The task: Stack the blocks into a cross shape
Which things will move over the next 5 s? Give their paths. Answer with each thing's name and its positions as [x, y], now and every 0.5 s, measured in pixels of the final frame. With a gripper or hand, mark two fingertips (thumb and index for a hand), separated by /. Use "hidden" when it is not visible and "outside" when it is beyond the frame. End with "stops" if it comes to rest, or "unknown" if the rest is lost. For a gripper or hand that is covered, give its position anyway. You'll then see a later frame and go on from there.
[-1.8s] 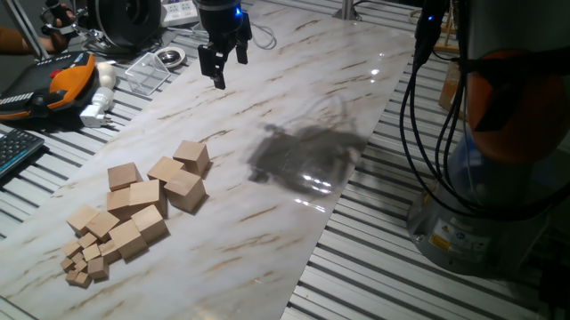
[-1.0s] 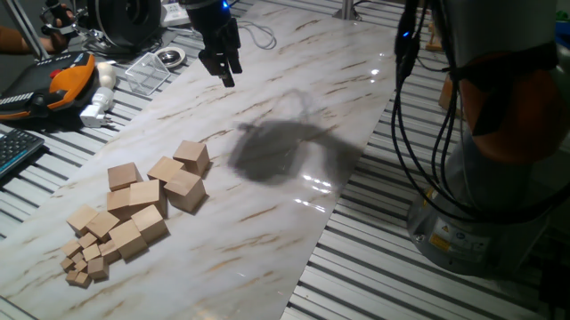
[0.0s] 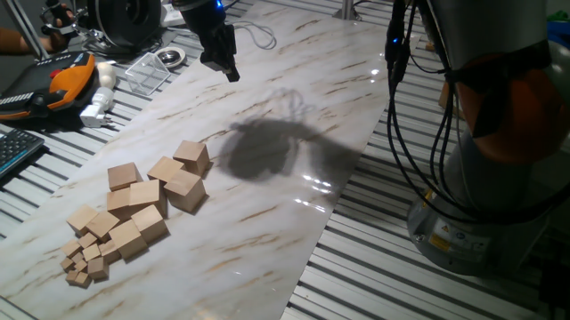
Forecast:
operator's hand: [59, 24]/[71, 16] [59, 24]/[71, 16] [58, 23]/[71, 15] [50, 15]/[63, 9] [41, 4]/[54, 2] outside outside [24, 15]/[31, 11] [24, 15]/[31, 11] [28, 17]/[38, 12] [33, 19]/[46, 13]
gripper: [234, 78]/[234, 78] [234, 78]/[234, 78] [234, 78]/[234, 78] [234, 78]/[234, 78] [234, 78]/[234, 78] [223, 86]/[226, 83] [201, 121]/[212, 109] [182, 153]/[200, 133] [177, 152]/[198, 127] [181, 155]/[200, 129] [185, 159]/[203, 134]

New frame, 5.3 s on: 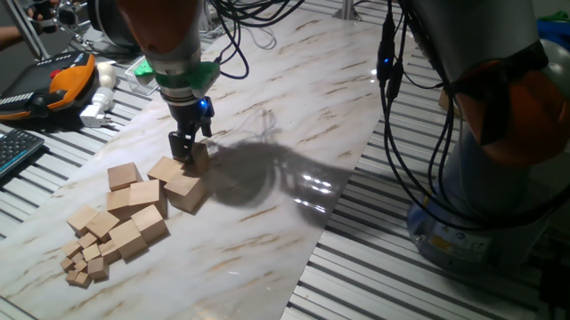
large wooden cube: [191, 157] [191, 157] [193, 153] [194, 149] [208, 123] [219, 104] [233, 94] [242, 92] [243, 101] [243, 106] [242, 109]
operator's hand: [34, 19]/[46, 13] [36, 20]/[48, 15] [35, 18]/[48, 13] [35, 16]/[48, 11] [39, 7]/[53, 4] [47, 3]/[61, 1] outside outside outside outside outside
gripper: [188, 159]/[206, 135] [189, 162]/[206, 139] [188, 164]/[202, 144] [193, 152]/[201, 136] [208, 126]/[217, 110] [218, 107]/[228, 91] [232, 96]/[242, 82] [243, 93]/[253, 78] [242, 103]/[252, 89] [242, 107]/[252, 93] [240, 112]/[251, 98]

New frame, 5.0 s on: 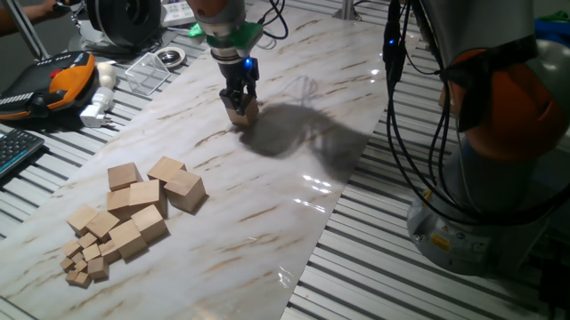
operator's hand: outside outside outside outside [29, 4]/[42, 2] outside outside outside [18, 15]/[27, 9] [21, 19]/[30, 12] [21, 19]/[30, 12]
gripper: [240, 112]/[251, 98] [240, 112]/[251, 98] [239, 113]/[252, 97] [228, 106]/[243, 89] [208, 105]/[225, 89] [199, 115]/[224, 93] [192, 134]/[218, 112] [177, 152]/[204, 129] [168, 167]/[196, 142] [172, 175]/[198, 153] [172, 176]/[198, 154]

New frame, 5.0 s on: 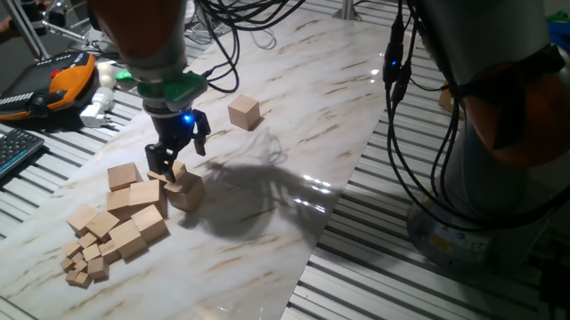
large wooden cube: [185, 190] [185, 190] [185, 190] [185, 190] [185, 190] [187, 187] [197, 170] [207, 150] [219, 137] [231, 125] [239, 117]
operator's hand: [21, 19]/[30, 12] [20, 12]/[28, 6] [19, 9]/[29, 4] [18, 14]/[27, 9] [19, 17]/[28, 11] [20, 16]/[30, 10] [22, 10]/[33, 5] [30, 9]/[43, 4] [40, 7]/[53, 3] [48, 5]/[61, 2] outside
gripper: [172, 176]/[199, 154] [171, 176]/[199, 151] [171, 179]/[198, 154] [167, 191]/[195, 165] [169, 198]/[195, 170] [177, 195]/[194, 175] [190, 176]/[203, 158] [200, 156]/[210, 138] [215, 141]/[224, 123] [230, 131]/[236, 114] [246, 119]/[250, 101]

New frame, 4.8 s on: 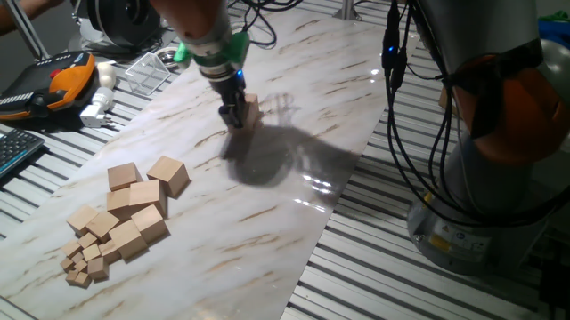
large wooden cube: [245, 108] [247, 105] [249, 101] [249, 100] [249, 100] [249, 99] [249, 99] [249, 99] [250, 98] [251, 94] [251, 92]
large wooden cube: [238, 118] [242, 115] [246, 112] [248, 111] [247, 112] [247, 113] [247, 113] [248, 113] [249, 112] [255, 108] [256, 107]
gripper: [239, 123]/[244, 106] [251, 114]/[253, 96] [247, 115]/[249, 98] [247, 116]/[249, 99] [246, 117]/[249, 97] [240, 118]/[245, 93] [230, 117]/[234, 100] [238, 123]/[240, 118] [245, 116]/[245, 116] [255, 111]/[255, 111] [258, 110]/[258, 110]

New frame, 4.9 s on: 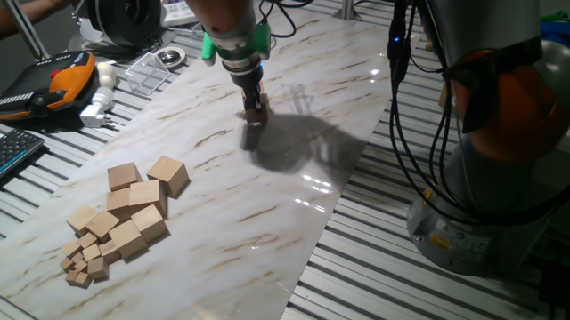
large wooden cube: [251, 92] [251, 92] [251, 92] [251, 92] [251, 92] [251, 92] [251, 92] [251, 90] [253, 84] stops
large wooden cube: [256, 107] [256, 107] [256, 107] [256, 107] [256, 107] [256, 107] [257, 106] [258, 102] [264, 96] [268, 91] [268, 91]
gripper: [258, 110]/[258, 110] [251, 116]/[251, 116] [248, 116]/[248, 116] [243, 117]/[243, 117] [241, 120]/[241, 120] [242, 116]/[242, 116] [242, 116]/[242, 116] [246, 112]/[246, 112] [253, 103]/[253, 103] [258, 97]/[258, 97] [244, 96]/[244, 96]

